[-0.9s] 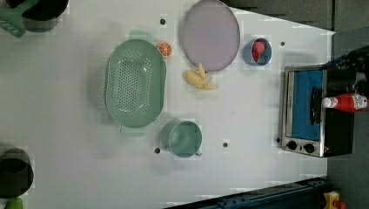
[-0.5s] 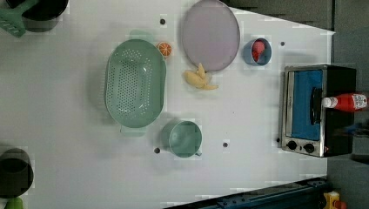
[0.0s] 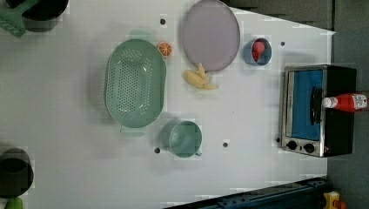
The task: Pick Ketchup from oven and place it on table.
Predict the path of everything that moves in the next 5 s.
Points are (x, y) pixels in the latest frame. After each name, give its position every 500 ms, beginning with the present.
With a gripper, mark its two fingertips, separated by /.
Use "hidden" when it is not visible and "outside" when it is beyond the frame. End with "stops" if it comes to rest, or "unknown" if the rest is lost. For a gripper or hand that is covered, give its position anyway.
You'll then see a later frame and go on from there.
red ketchup bottle: (347, 103) (347, 103) (347, 103) (347, 102) (347, 99) (350, 99) (353, 99) (361, 96) (360, 84) (315, 87) (274, 95)
black robot gripper: outside outside outside (353, 95)/(355, 120) (356, 87)/(356, 114) (359, 87)/(357, 113) (363, 89)/(358, 112) outside (355, 66)/(363, 91) (310, 72)/(324, 94) (268, 82)/(283, 102)

